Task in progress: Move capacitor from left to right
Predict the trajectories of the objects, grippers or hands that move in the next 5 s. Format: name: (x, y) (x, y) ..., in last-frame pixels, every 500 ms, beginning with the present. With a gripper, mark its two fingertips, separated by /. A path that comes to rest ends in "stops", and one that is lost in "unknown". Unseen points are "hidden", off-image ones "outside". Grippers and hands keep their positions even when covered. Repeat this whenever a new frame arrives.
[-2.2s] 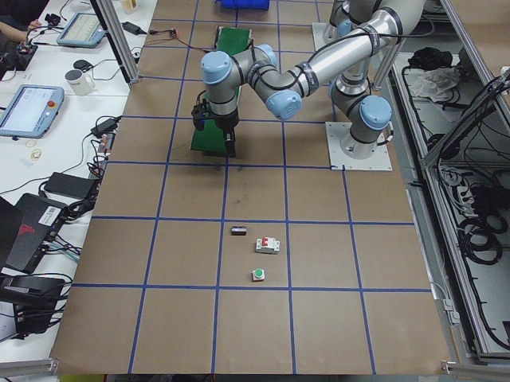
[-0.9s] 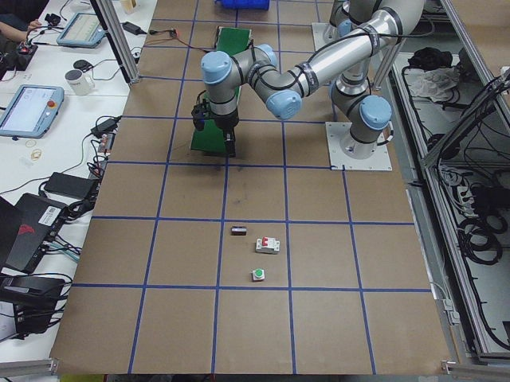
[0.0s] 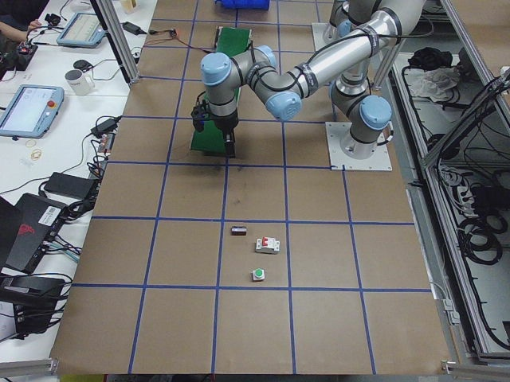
black robot gripper: (231, 158)/(231, 150) (230, 180)/(230, 172) (229, 208)/(229, 200) (231, 227)/(231, 218) (234, 237)/(234, 227) stops

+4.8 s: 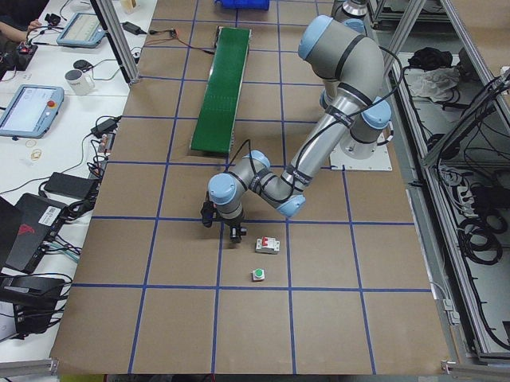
dark cylindrical capacitor: (239, 231) (239, 228) (232, 201) (225, 174) (218, 147) (217, 135) (216, 128) (215, 130) (214, 129) (213, 128) (214, 123)
black robot gripper: (236, 242)/(237, 231) (236, 237)/(236, 230) (229, 209)/(229, 202) (222, 180)/(222, 174) (215, 153)/(216, 147) (215, 141)/(215, 135) (214, 133)/(215, 128) (213, 134)/(213, 129) (210, 132)/(211, 126) (208, 130)/(209, 124) (214, 114)/(214, 108)

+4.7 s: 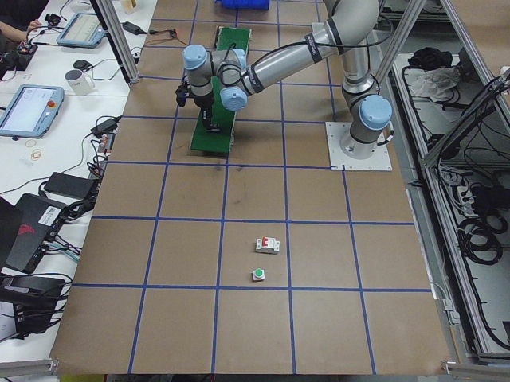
dark cylindrical capacitor: (213, 128) (215, 119) (217, 111) (218, 103) (220, 96) (221, 89) (223, 81) (224, 74) (226, 68) (227, 61) (228, 56)
black robot gripper: (207, 129)/(208, 123) (217, 106)/(218, 100) (228, 82)/(228, 77) (233, 70)/(233, 65) (234, 68)/(234, 62) stops

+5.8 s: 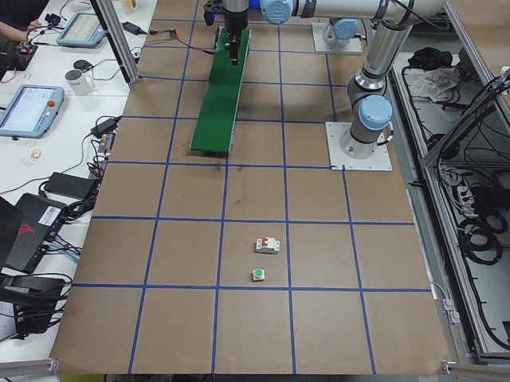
dark cylindrical capacitor: (230, 46) (231, 42) (232, 38) (232, 34) hidden hidden hidden hidden hidden hidden hidden

